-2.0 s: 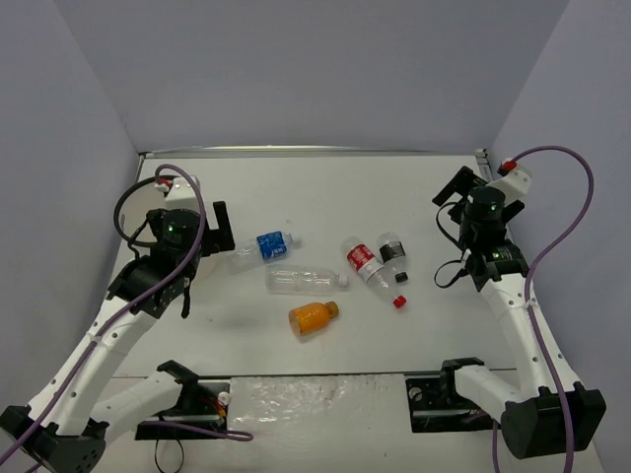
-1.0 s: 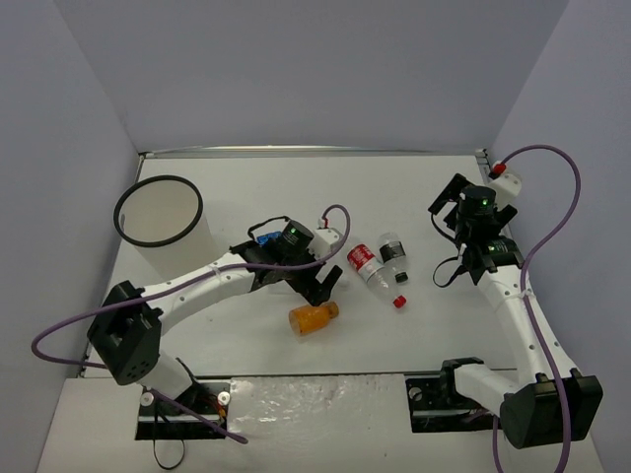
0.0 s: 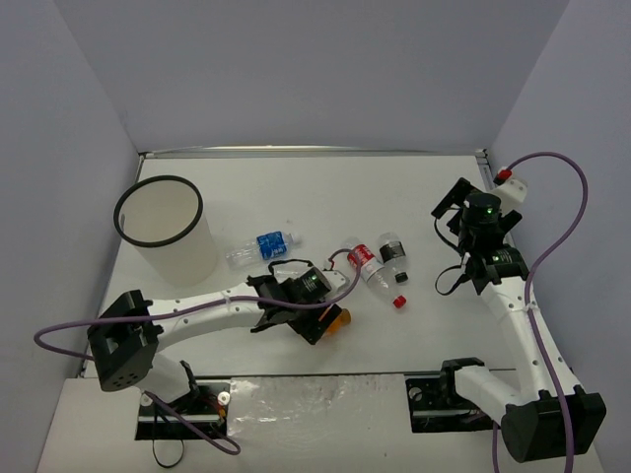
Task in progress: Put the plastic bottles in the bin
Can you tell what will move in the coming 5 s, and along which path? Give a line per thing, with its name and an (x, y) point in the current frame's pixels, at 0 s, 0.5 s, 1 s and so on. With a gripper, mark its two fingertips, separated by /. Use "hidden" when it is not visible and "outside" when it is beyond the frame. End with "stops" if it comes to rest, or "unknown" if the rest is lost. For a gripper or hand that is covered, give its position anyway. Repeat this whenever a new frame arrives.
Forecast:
orange bottle: (325, 321) (274, 208) (207, 183) (182, 224) hidden hidden hidden hidden hidden hidden hidden
blue-label bottle: (261, 249) (261, 249) (261, 249) (261, 249) (261, 249) (261, 249) (261, 250) (260, 250) (257, 246) (215, 171) hidden
robot's left gripper: (301, 318)/(319, 334) (281, 249)/(306, 260) (149, 190)/(178, 179) (138, 207)/(179, 192) (213, 183)/(250, 198) (271, 206)/(289, 233) (269, 223)/(287, 246) (268, 242)/(285, 261) (268, 240)/(278, 250) (243, 150)/(262, 161) (118, 143)/(142, 134)
robot's right gripper: (446, 202)/(481, 224) (449, 202)/(484, 223) (442, 204)/(477, 224) (442, 204)/(477, 224) (438, 205)/(472, 224) (436, 204)/(470, 222) (435, 203)/(469, 221) (435, 203)/(469, 221) (436, 202)/(471, 221) (436, 202)/(471, 220) (422, 202)/(457, 217)

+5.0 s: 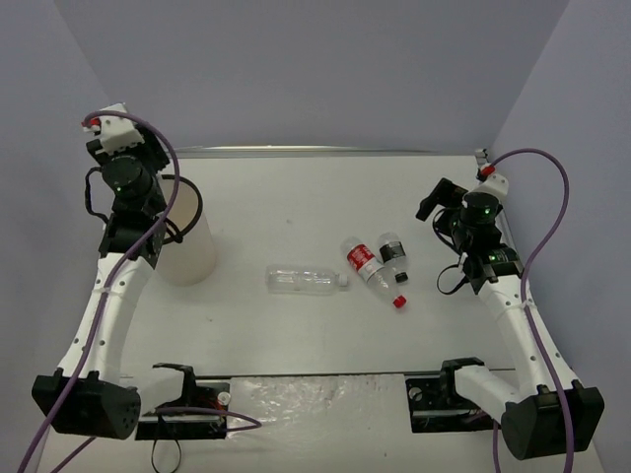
clear unlabelled bottle: (306, 281) (306, 281) (306, 281) (306, 281) (306, 281) (306, 281) (306, 282) (304, 287) (281, 266) (228, 221) (156, 189)
robot's left gripper: (118, 143)/(142, 134) (100, 176)/(138, 151) (96, 165)/(139, 143) (202, 173)/(241, 168) (251, 242)/(287, 232) (265, 279)/(294, 257) (271, 287)/(294, 259) (277, 289)/(288, 276) (255, 248)/(271, 237) (195, 153)/(217, 150) (115, 152)/(137, 143)
robot's right gripper: (422, 202)/(457, 217) (388, 210)/(424, 212) (320, 265)/(348, 237) (363, 221)/(401, 216) (396, 211)/(432, 221) (401, 207)/(436, 219) (402, 207)/(437, 219) (402, 207)/(437, 219) (401, 209)/(436, 221) (388, 207)/(423, 215) (389, 198)/(425, 206)

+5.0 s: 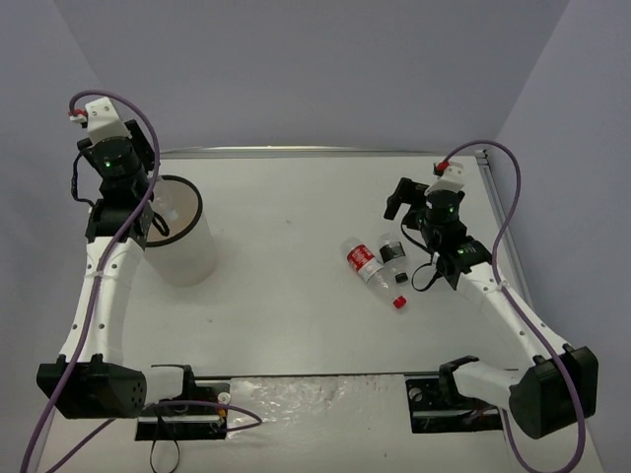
clear unlabelled bottle: (156, 189) (168, 223) (176, 214) (176, 214) hidden hidden hidden (176, 214) stops
small black-label bottle: (393, 256) (393, 256) (393, 256) (393, 256) (393, 256) (395, 256) (394, 250) (371, 223) (339, 224) (335, 220) (322, 211)
robot's left gripper: (115, 152)/(137, 143) (118, 185)/(139, 173) (111, 192)/(147, 170) (139, 169)/(178, 153) (216, 184)/(254, 184) (230, 188)/(265, 190) (245, 192)/(278, 193) (295, 209)/(323, 211) (316, 217)/(344, 219) (329, 215)/(345, 216) (310, 204)/(327, 204)
robot's right gripper: (389, 198)/(425, 206) (398, 195)/(435, 203) (398, 196)/(435, 205) (392, 219)/(428, 228) (384, 243)/(417, 250) (384, 263)/(412, 267) (389, 267)/(405, 269) (350, 238)/(365, 233) (330, 245)/(343, 235) (330, 243)/(343, 231) (330, 248)/(358, 230)

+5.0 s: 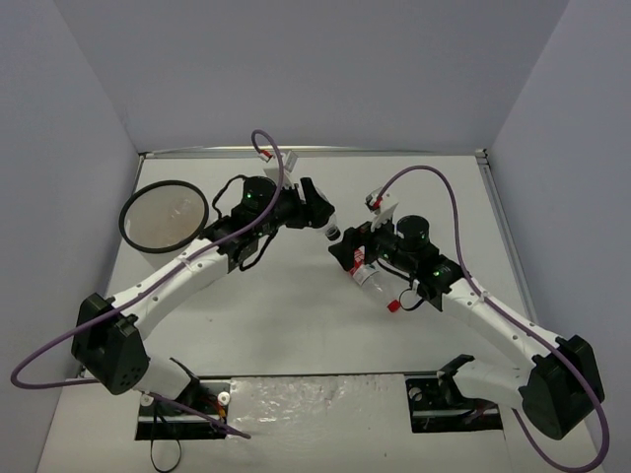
small black-label bottle: (322, 211) hidden hidden (163, 223) hidden hidden (154, 238) stops
red-label cola bottle: (367, 275) (367, 275) (367, 275) (367, 275) (369, 276) (368, 275) (332, 242) (315, 229) (302, 225) (201, 152) (148, 187)
robot's left gripper: (312, 205)/(330, 206) (201, 177)/(225, 172) (123, 180)/(146, 167) (129, 205)/(167, 184) (128, 202)/(166, 180) (190, 189)/(223, 177) (275, 201)/(302, 198) (295, 201)/(318, 198) (289, 198)/(301, 197) (176, 132)/(192, 127) (111, 169)/(127, 158)
robot's right gripper: (329, 248)/(357, 230) (346, 238)/(379, 227) (355, 241)/(389, 236) (360, 258)/(394, 256) (355, 276)/(388, 272) (357, 275)/(373, 271) (324, 249)/(339, 240) (303, 234)/(317, 225) (296, 240)/(324, 221) (318, 240)/(348, 225) (339, 233)/(372, 224)

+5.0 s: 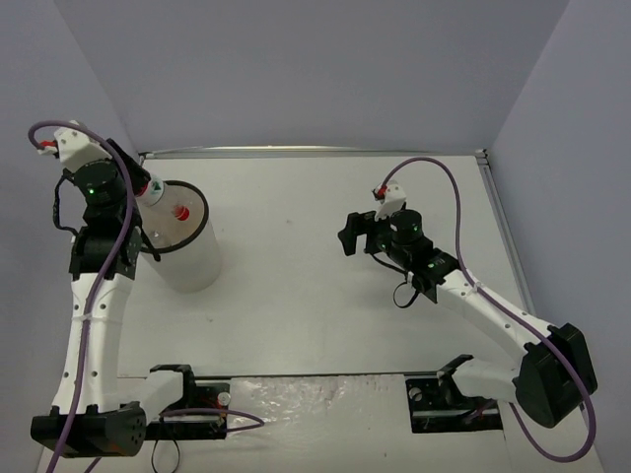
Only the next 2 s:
red-label cola bottle: (148, 187) (166, 218) (179, 219) stops
robot's left gripper: (111, 169)/(127, 158) (123, 209)/(153, 183) (95, 195)/(130, 164) (199, 182)/(240, 175) (249, 209)/(286, 212)
robot's right gripper: (339, 233)/(372, 224) (341, 233)/(374, 224) (346, 230)/(381, 223) (385, 217)/(423, 223) (398, 219)/(435, 230)

